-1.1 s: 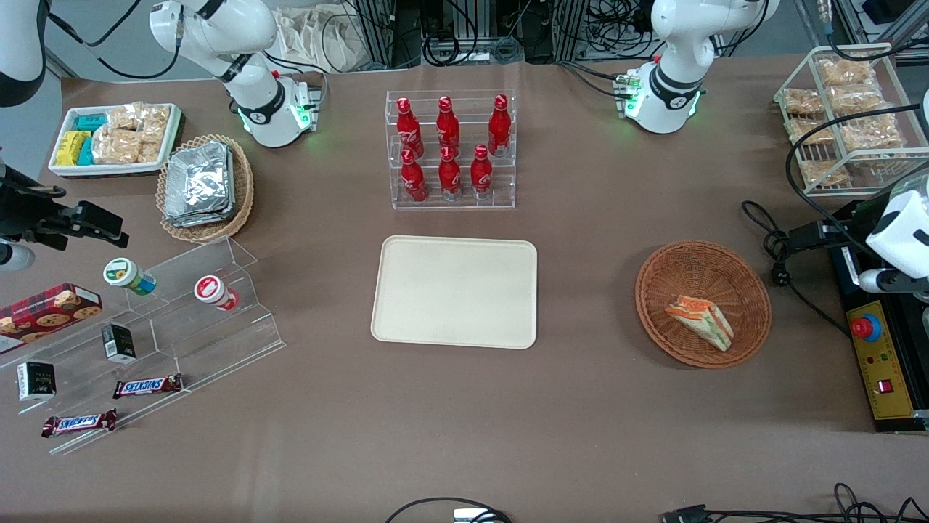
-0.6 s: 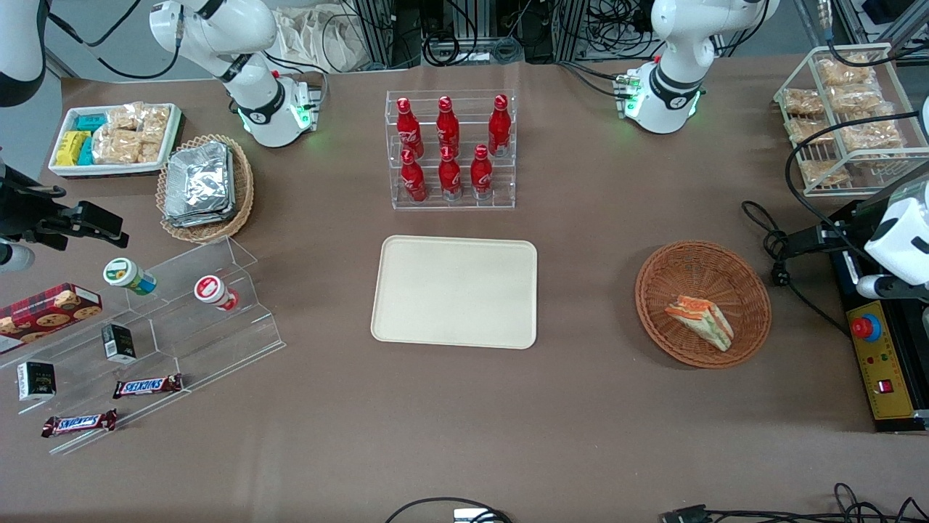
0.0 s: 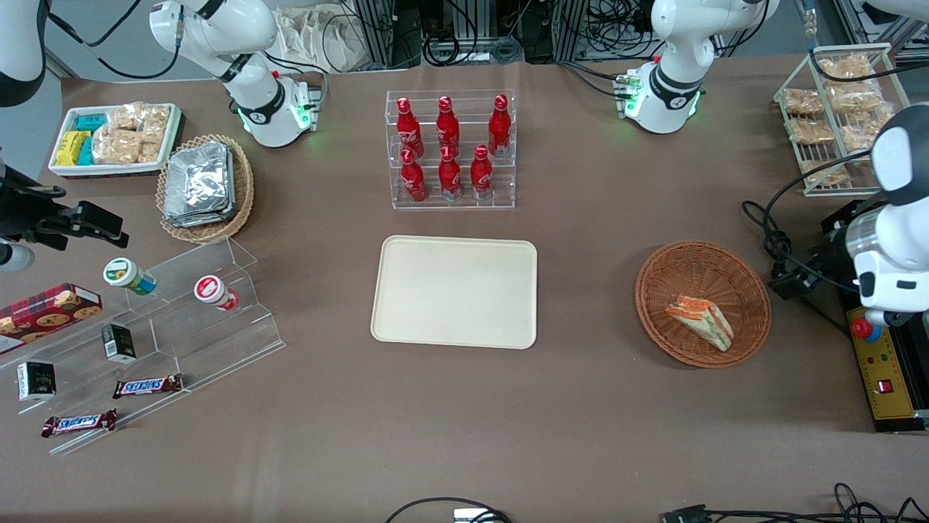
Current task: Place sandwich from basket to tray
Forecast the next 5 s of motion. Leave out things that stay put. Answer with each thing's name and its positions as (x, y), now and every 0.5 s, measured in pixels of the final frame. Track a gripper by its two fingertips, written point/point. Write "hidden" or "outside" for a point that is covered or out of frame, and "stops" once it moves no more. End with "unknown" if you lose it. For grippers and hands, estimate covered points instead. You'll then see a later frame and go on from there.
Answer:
wrapped triangular sandwich: (701, 321) (701, 321) (701, 321) (701, 321) (707, 325) (712, 330) (675, 325) (592, 311) hidden hidden hidden
gripper: (775, 285)/(811, 254) (739, 320)/(755, 281) (712, 332)/(727, 295) (702, 330)/(719, 295) (700, 326)/(711, 305) (722, 330)/(727, 321) (683, 323)/(690, 318) (560, 291)/(568, 290) (508, 279)/(515, 279) (512, 281)/(528, 281) (516, 278)/(557, 277)

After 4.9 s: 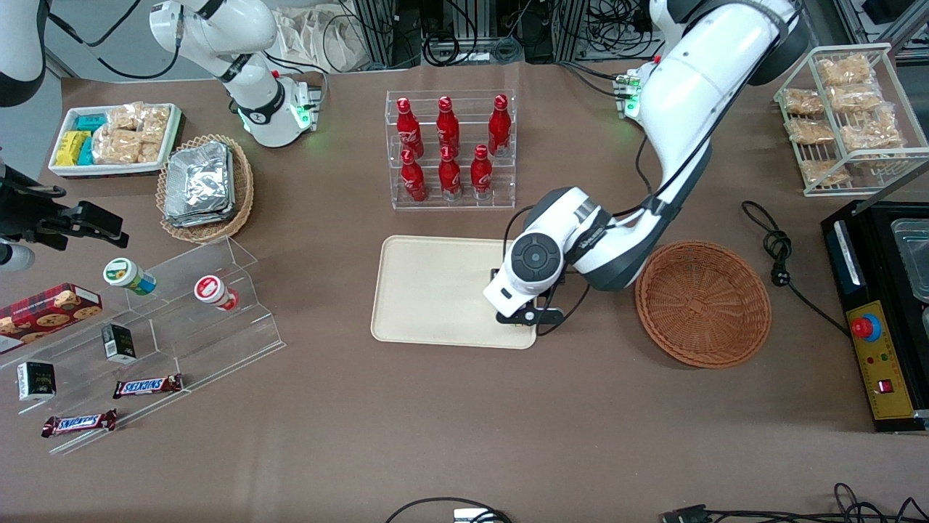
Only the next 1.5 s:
gripper: (508, 282)/(546, 282) (601, 290)/(648, 277) (716, 267)/(766, 255) unknown

